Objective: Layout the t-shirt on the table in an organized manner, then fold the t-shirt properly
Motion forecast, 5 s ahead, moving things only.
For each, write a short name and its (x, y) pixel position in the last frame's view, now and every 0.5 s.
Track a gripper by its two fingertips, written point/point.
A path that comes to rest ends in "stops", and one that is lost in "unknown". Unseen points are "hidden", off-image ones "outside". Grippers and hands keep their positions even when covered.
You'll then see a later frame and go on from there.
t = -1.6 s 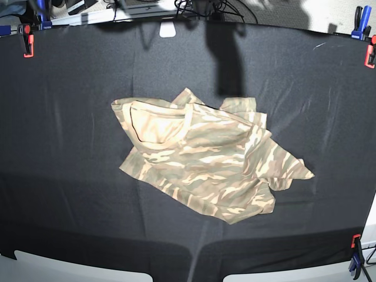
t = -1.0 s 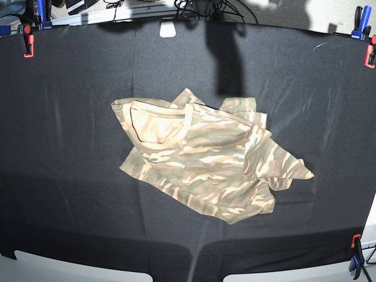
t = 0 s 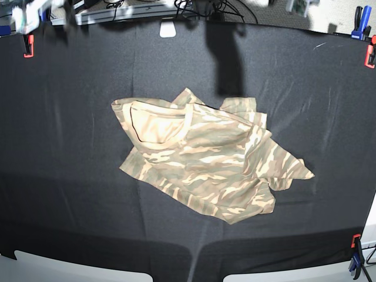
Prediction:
camouflage t-shirt: (210, 156) (210, 156) (210, 156) (210, 156) (210, 156) (210, 156) (210, 156) (211, 157) (213, 161) (177, 172) (146, 159)
robot's left gripper: (288, 16)/(271, 10) (293, 90)/(274, 84) (298, 133)/(279, 128) (298, 132)/(279, 127) (298, 132)/(279, 127) (297, 127)/(278, 121) stops
robot's right gripper: (82, 31)/(65, 42) (99, 100)/(81, 114) (182, 76)/(175, 97) (203, 105)/(195, 122) (211, 115)/(203, 131) (209, 108)/(203, 123) (203, 113)/(199, 120) (210, 122)/(210, 123) (186, 185)/(186, 186) (75, 236)/(74, 236) (11, 193)/(10, 193)

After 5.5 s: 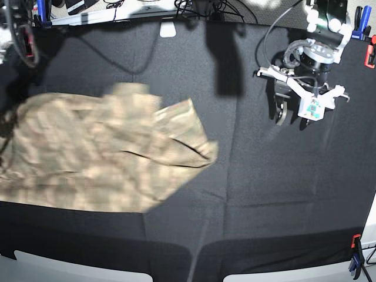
robot's left gripper: (297, 127)/(278, 122) (265, 129)/(247, 122) (197, 116)/(180, 110) (191, 119)/(176, 119) (174, 115)/(170, 114) (161, 113)/(160, 113) (169, 117)/(163, 115) (163, 109)/(150, 109) (157, 114)/(144, 113) (157, 115)/(154, 115) (171, 116)/(171, 116)

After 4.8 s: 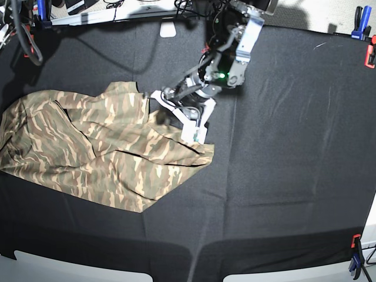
camouflage t-shirt: (100, 146) (100, 146) (103, 145) (113, 140) (117, 137) (121, 135) (122, 135) (122, 135) (122, 135) (122, 135) (126, 133)
robot's left gripper: (161, 123)/(161, 123) (190, 117)/(189, 117) (221, 128)/(220, 128) (281, 129)/(281, 129) (338, 125)/(338, 125) (256, 97)/(256, 97) (296, 139)/(283, 137) (280, 116)/(272, 118) (268, 123)/(261, 125) (270, 129)/(270, 129) (276, 123)/(276, 123)

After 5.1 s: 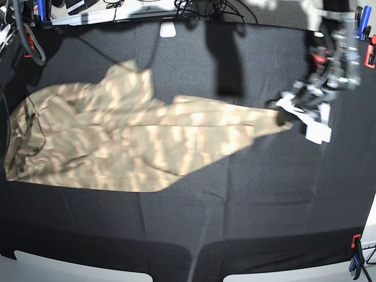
camouflage t-shirt: (128, 132) (174, 116) stops
robot's left gripper: (284, 125)/(283, 125) (336, 97)/(336, 97) (345, 86)/(333, 86) (351, 87)/(335, 86) (350, 88)/(335, 87) (348, 93)/(333, 93) (338, 109)/(323, 107) (327, 100)/(313, 96) (334, 122)/(316, 114) (343, 131)/(324, 120) (308, 114)/(295, 96)
robot's right gripper: outside outside outside outside outside outside outside (5, 196)/(0, 196) (54, 187)/(49, 187) (61, 132)/(54, 137) (57, 71)/(51, 77)

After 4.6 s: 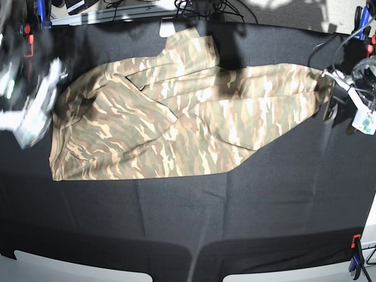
robot's left gripper: (342, 129)/(324, 117) (315, 125)/(300, 108) (319, 107)/(308, 93) (313, 105)/(312, 105) (305, 123)/(305, 122) (304, 121)/(303, 121) (303, 120)/(303, 119) (303, 120)/(303, 119) (303, 120)/(303, 119) (300, 122)/(300, 121) (296, 167)/(296, 166)
robot's right gripper: (61, 115)/(54, 120) (57, 72)/(51, 78) (58, 74)/(52, 80) (58, 74)/(52, 80) (81, 75)/(66, 91) (112, 64)/(98, 84) (117, 81)/(106, 98) (113, 87)/(110, 92) (112, 89)/(111, 90) (98, 144)/(98, 145) (83, 176)/(82, 177)

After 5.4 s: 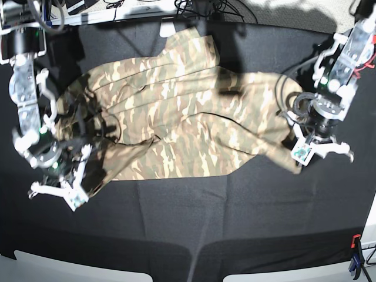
camouflage t-shirt: (179, 119) (182, 126) (183, 144) (184, 152) (184, 153) (183, 152) (184, 155) (184, 152) (183, 146) stops
robot's left gripper: (304, 165)/(303, 165) (319, 199)/(318, 198) (315, 227)/(314, 227) (312, 249)/(312, 248) (308, 253)/(307, 252) (291, 250)/(290, 250) (296, 271)/(295, 271) (294, 275)/(294, 274) outside/(295, 279) (302, 250)/(290, 244) (297, 204)/(284, 192)
robot's right gripper: (79, 196)/(78, 196) (69, 210)/(69, 210) (58, 243)/(57, 243) (55, 267)/(55, 267) (51, 272)/(51, 272) (46, 268)/(46, 268) (35, 277)/(34, 277) (37, 278)/(37, 278) outside/(29, 281) (84, 254)/(68, 257) (122, 188)/(107, 203)

